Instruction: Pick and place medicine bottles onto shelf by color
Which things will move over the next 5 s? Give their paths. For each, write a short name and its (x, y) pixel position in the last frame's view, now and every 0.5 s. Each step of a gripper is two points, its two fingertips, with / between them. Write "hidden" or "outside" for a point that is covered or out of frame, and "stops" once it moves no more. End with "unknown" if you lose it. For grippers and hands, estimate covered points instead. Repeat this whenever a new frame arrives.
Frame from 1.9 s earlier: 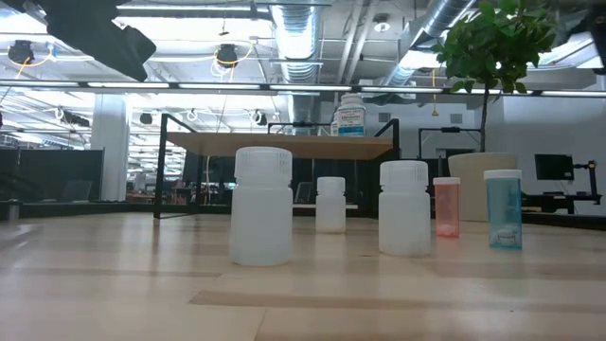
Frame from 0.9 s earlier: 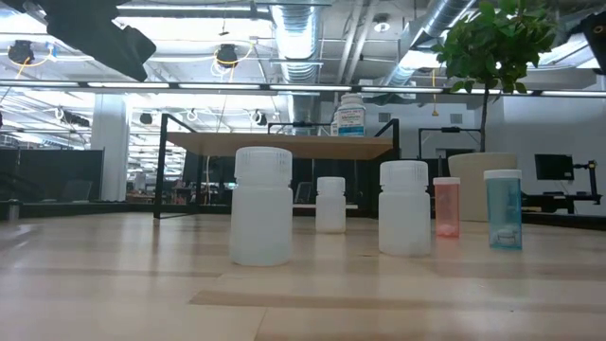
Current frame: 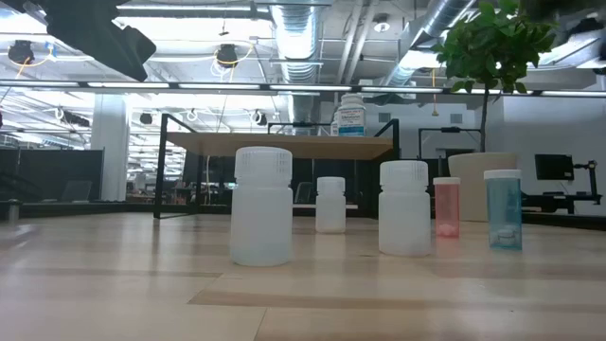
yellow pill vial: (537, 6) (370, 46) (335, 55) (301, 63) (269, 69) (274, 95) (295, 112) (303, 116) (307, 119) stops
robot's right gripper: outside (383, 27)/(379, 42) (290, 43)/(292, 47) (295, 58)/(298, 60) (271, 52)/(274, 52) (273, 91)/(276, 91) (301, 109)/(302, 111) (308, 111)/(309, 113) (309, 110)/(310, 113) (311, 114)/(313, 116) (309, 121)/(311, 122)

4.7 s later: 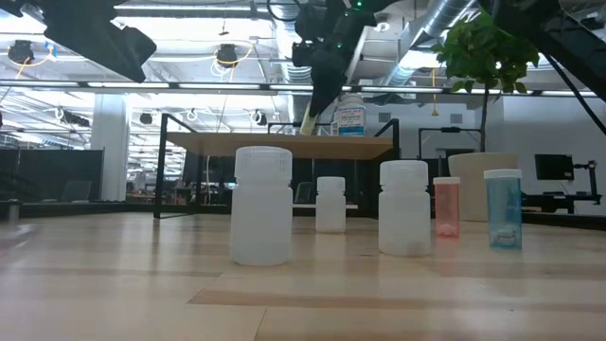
robot's right gripper: (311, 116)/(312, 118) (310, 121)/(311, 122) (307, 120)/(309, 122) (306, 117)/(309, 119) (318, 76)/(320, 83) (384, 9)/(377, 26) (461, 64)/(454, 78) (487, 106)/(476, 118) (469, 112)/(463, 122) (458, 105)/(451, 119) (449, 139)/(442, 145)

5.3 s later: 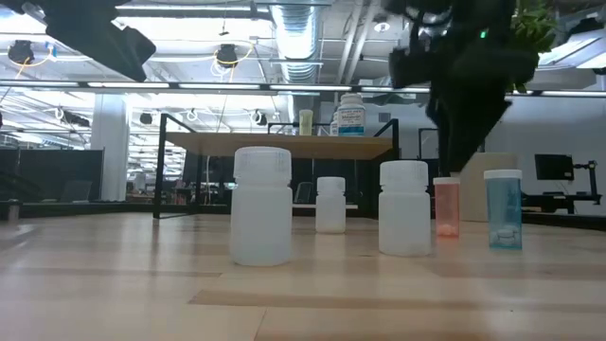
pink pill vial: (447, 207) (446, 205) (440, 190) (337, 86) (288, 73) (286, 105) (285, 113) (289, 121) stops
robot's right gripper: (452, 170)/(445, 171) (449, 197)/(441, 193) (441, 184)/(438, 183) (325, 43)/(324, 48) (295, 71)/(296, 72) (286, 88)/(288, 90) (289, 109)/(289, 109) (290, 113)/(291, 113) (291, 113)/(292, 113) (288, 112)/(291, 112) (287, 83)/(289, 85)

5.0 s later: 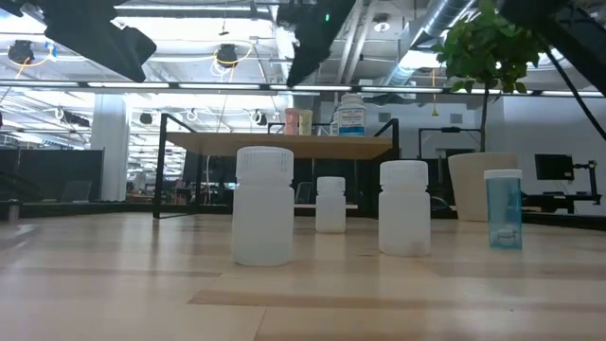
blue pill vial: (504, 209) (504, 209) (504, 209) (499, 209) (494, 209) (489, 209) (485, 203) (436, 122) (335, 62) (297, 64) (285, 80)
robot's right gripper: (287, 88)/(289, 89) (351, 34)/(351, 49) (463, 26)/(439, 54) (535, 116)/(515, 131) (523, 197)/(511, 194) (498, 210)/(487, 208) (491, 209)/(484, 208) (442, 149)/(436, 153) (315, 35)/(313, 42) (301, 60)/(303, 64) (283, 70)/(284, 74)

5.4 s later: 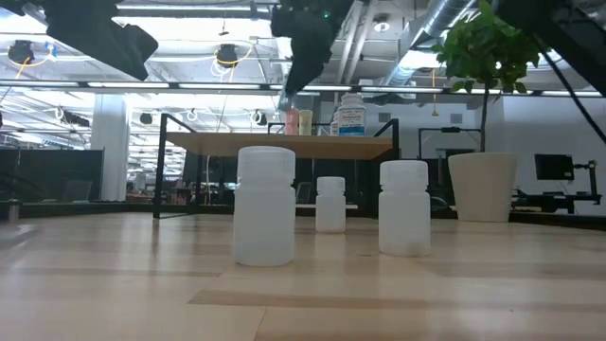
blue pill vial: (288, 95) (304, 107) (309, 110) (306, 118) stops
robot's right gripper: (288, 91)/(289, 94) (303, 105)/(304, 107) (308, 106)/(309, 109) (305, 114)/(306, 117) (305, 115)/(307, 119) (303, 108)/(306, 113) (315, 82)/(316, 89) (349, 37)/(347, 49) (430, 5)/(420, 22) (517, 41)/(506, 57) (478, 96)/(473, 104)

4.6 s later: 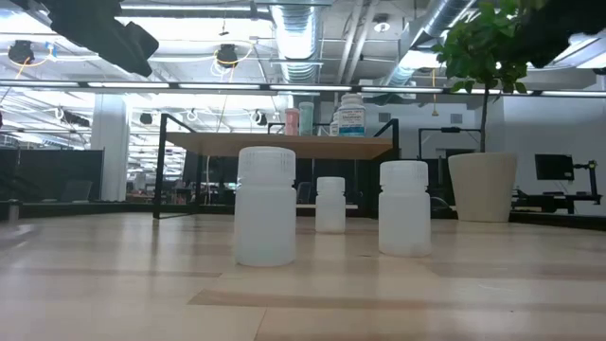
robot's left gripper: (148, 72)/(136, 64) (148, 72)/(136, 65) (148, 72)/(136, 65) (148, 72)/(136, 64) (160, 56)/(149, 48) (248, 42)/(241, 33) (310, 83)/(303, 71) (330, 139)/(328, 135) (335, 179)/(338, 185) (333, 186)/(335, 193) (339, 181)/(340, 183)
robot's right gripper: (508, 45)/(498, 58) (471, 99)/(466, 107) (451, 112)/(445, 116) (465, 123)/(458, 127) (478, 112)/(470, 116) (480, 105)/(472, 111) stops

